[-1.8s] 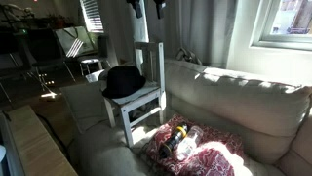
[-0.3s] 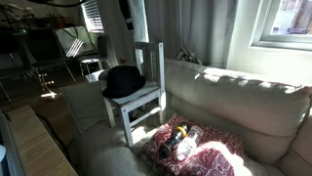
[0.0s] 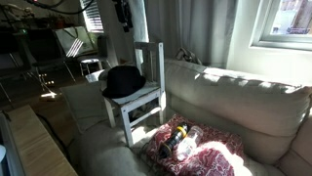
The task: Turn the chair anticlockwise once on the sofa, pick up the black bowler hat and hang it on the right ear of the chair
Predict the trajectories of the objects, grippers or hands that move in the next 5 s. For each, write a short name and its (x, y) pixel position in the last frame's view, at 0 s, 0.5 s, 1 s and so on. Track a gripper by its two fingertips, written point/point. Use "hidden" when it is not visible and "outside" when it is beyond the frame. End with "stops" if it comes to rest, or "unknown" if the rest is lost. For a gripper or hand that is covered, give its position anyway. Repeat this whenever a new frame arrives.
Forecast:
gripper: (128, 32)/(131, 28) (130, 33)/(133, 29) (127, 40)/(131, 34) (133, 43)/(137, 35) (137, 48)/(142, 41) (140, 51)/(146, 44) (142, 53)/(145, 50) (140, 54)/(142, 52) (138, 52)/(141, 50) (133, 50)/(139, 45) (135, 52)/(140, 47)

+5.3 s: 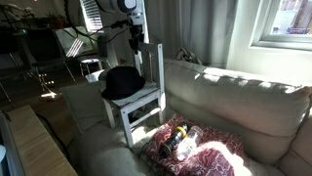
small white wooden chair: (135, 94) (136, 94) (136, 93) (136, 90) (136, 87) (136, 86) (137, 86) (137, 86) (139, 81) (145, 77) (147, 80)
black bowler hat: (123, 83) (124, 83) (125, 83) (126, 83) (128, 83) (128, 83) (129, 83) (130, 83) (133, 77) (145, 79) (165, 92)
gripper: (137, 54)/(140, 51) (138, 54)/(140, 52) (137, 53)/(139, 51) (138, 50)/(139, 49) (135, 47)/(136, 46) (135, 47)/(135, 46) (138, 49)/(138, 48) (136, 47)/(136, 46) (137, 40)/(137, 40) (139, 35)/(138, 35) (141, 41)/(139, 42)

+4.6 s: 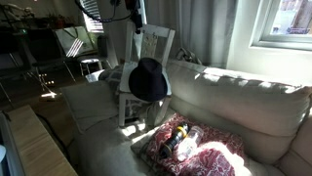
small white wooden chair: (146, 77) (147, 81) (145, 84) (142, 86) (140, 87) stops
black bowler hat: (148, 80) (170, 95) (179, 102) stops
gripper: (140, 35)/(138, 35) (141, 42)/(139, 42) (138, 44)/(135, 45) (135, 47)/(131, 47) (130, 50)/(127, 50) (126, 47)/(118, 48) (122, 44)/(111, 44) (127, 31)/(116, 30) (141, 19)/(130, 20) (165, 19)/(154, 22) (164, 20)/(154, 23)

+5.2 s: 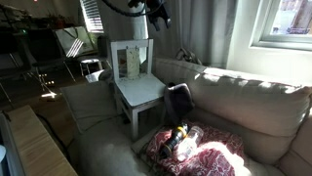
black bowler hat: (178, 103) (178, 103) (178, 103) (178, 103) (178, 103) (178, 103) (178, 103) (178, 103) (177, 101) (177, 91) (168, 70)
gripper: (170, 28)/(160, 31) (182, 56)/(168, 55) (186, 65)/(172, 64) (189, 72)/(174, 70) (196, 81)/(180, 79) (195, 81)/(179, 78) (192, 85)/(177, 82) (186, 89)/(175, 88) (181, 89)/(180, 89) (182, 78)/(181, 78) (182, 50)/(181, 50)

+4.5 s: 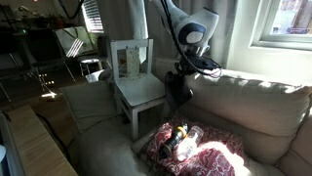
black bowler hat: (177, 92) (168, 71) (159, 50) (152, 44) (147, 49) (145, 50) (145, 51) (146, 53) (147, 55) (148, 56) (150, 55)
gripper: (182, 79)/(181, 79) (183, 52)/(182, 52) (167, 34)/(166, 34) (153, 32)/(152, 31) (148, 37)/(147, 37) (145, 38)/(144, 38) (146, 39)/(140, 38) (150, 41)/(137, 38) (151, 45)/(138, 42) (153, 48)/(140, 46) (156, 51)/(144, 49)

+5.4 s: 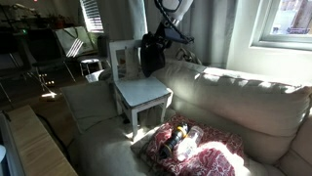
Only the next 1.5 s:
gripper: (160, 53)/(147, 51) (172, 47)/(158, 44) (190, 34)/(172, 30) (203, 14)/(181, 5)

